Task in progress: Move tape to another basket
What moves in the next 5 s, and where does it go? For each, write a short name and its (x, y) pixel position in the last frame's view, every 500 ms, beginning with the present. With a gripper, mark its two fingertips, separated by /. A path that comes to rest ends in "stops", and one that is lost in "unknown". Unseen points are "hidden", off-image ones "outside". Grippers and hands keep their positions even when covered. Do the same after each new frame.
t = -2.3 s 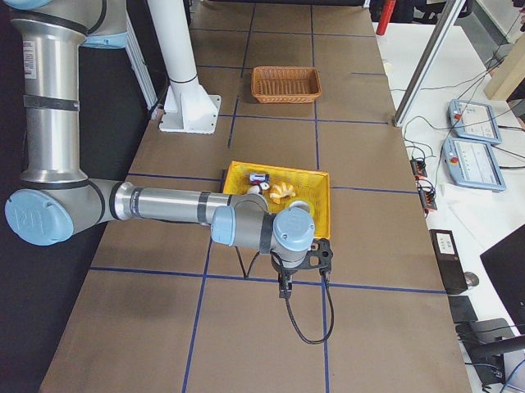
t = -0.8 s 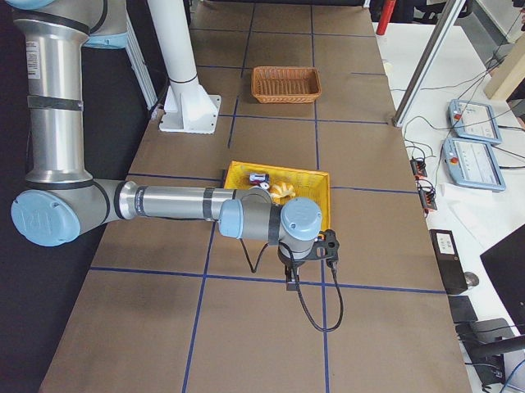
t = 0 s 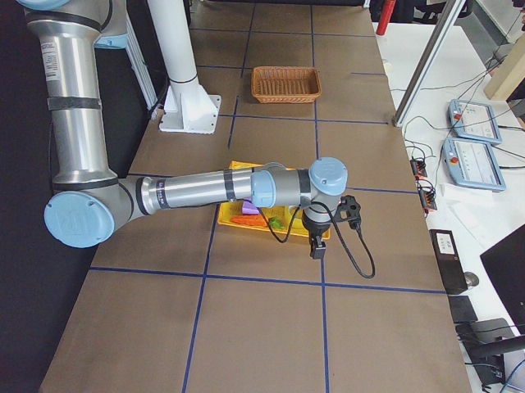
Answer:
yellow tape roll: (299, 215) (299, 215) (299, 215) (299, 215) (299, 215) (299, 215) (299, 216) (299, 216) (299, 213) (301, 204) (307, 178)
robot's right gripper: (308, 228)/(314, 255) (305, 197)/(306, 221) (303, 189)/(303, 212) (302, 200)/(302, 221) (299, 206)/(299, 227) (297, 210)/(297, 230) (296, 213)/(296, 233) (296, 216)/(296, 231) (295, 220)/(295, 228) (297, 216)/(297, 220) (304, 189)/(304, 194)

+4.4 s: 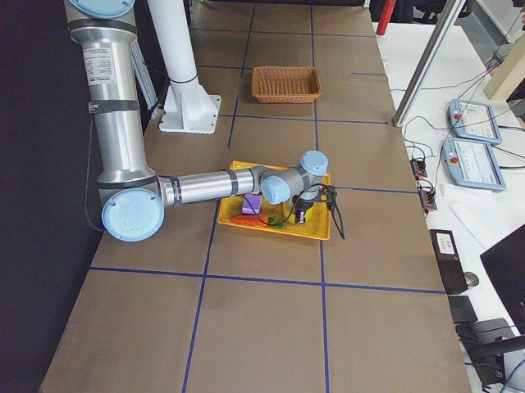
yellow tape roll: (299, 210) (305, 184) (311, 158) (312, 132) (307, 105) (298, 88) (288, 76) (278, 66) (268, 56) (256, 51) (244, 47)
robot's left gripper: outside outside outside outside/(296, 3) (296, 16)/(297, 16) (289, 24)/(291, 19) (281, 25)/(285, 16) (275, 28)/(279, 13) (268, 30)/(272, 10) (256, 38)/(261, 17) (250, 41)/(257, 20)
robot's right gripper: (296, 219)/(296, 223) (303, 198)/(303, 202) (309, 165)/(309, 169) (307, 138)/(306, 142) (302, 118)/(300, 122) (293, 101)/(292, 105) (284, 85)/(283, 90) (278, 77)/(277, 81) (270, 68)/(269, 72) (247, 56)/(246, 60) (241, 56)/(239, 61)

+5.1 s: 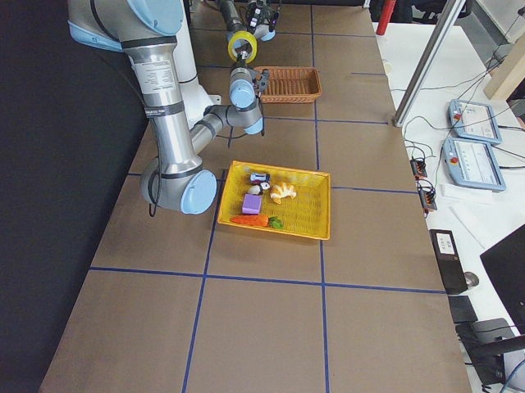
yellow tape roll: (242, 47) (242, 47) (242, 47) (243, 48) (242, 47) (241, 45) (252, 48) (263, 51) (273, 55) (276, 67) (279, 76)
robot's left gripper: (249, 41)/(256, 20) (245, 43)/(252, 22) (241, 46)/(249, 25) (240, 47)/(248, 27) (243, 41)/(244, 37) (243, 37)/(243, 36) (258, 34)/(258, 34) (272, 49)/(272, 49) (277, 62)/(277, 62) (278, 74)/(278, 74) (278, 86)/(278, 86)
robot's right gripper: (240, 56)/(239, 61) (239, 55)/(237, 60) (239, 56)/(238, 60) (240, 56)/(238, 61) (241, 52)/(237, 64) (243, 48)/(237, 68) (256, 53)/(252, 75) (288, 74)/(285, 97) (308, 105)/(307, 127) (314, 137)/(318, 156) (313, 159)/(321, 177)

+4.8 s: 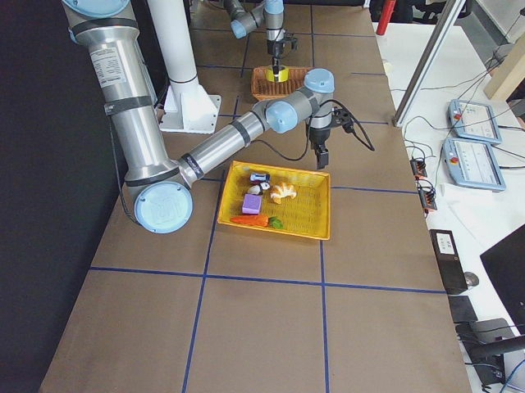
yellow tape roll: (277, 75) (281, 79) (284, 84) stops
robot's left gripper: (277, 82)/(277, 82) (280, 89)/(280, 89) (285, 83)/(284, 87) (293, 59)/(289, 69) (303, 36)/(299, 45) (304, 15)/(299, 23) (298, 3)/(294, 11) outside/(293, 3) outside/(291, 0) outside outside
robot's right gripper: (313, 152)/(321, 170) (310, 164)/(319, 184) (305, 170)/(313, 191) (289, 197)/(297, 220) (276, 229)/(281, 256) (279, 242)/(283, 272) (281, 254)/(284, 284) (288, 250)/(287, 279) stops

